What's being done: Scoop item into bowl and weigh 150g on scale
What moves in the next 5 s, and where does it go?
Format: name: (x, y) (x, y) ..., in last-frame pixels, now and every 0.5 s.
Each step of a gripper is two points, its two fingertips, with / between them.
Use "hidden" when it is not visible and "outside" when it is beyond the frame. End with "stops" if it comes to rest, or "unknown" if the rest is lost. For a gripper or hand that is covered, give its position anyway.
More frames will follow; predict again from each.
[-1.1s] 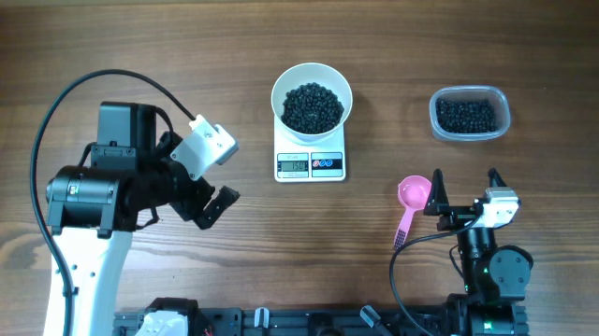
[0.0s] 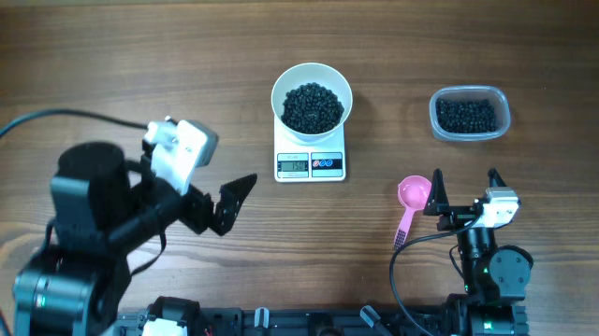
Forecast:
robot's left gripper: (205, 141)/(254, 177) (188, 179)/(239, 205) (164, 176)/(218, 187) (165, 172)/(215, 179) (165, 179)/(211, 179) stops

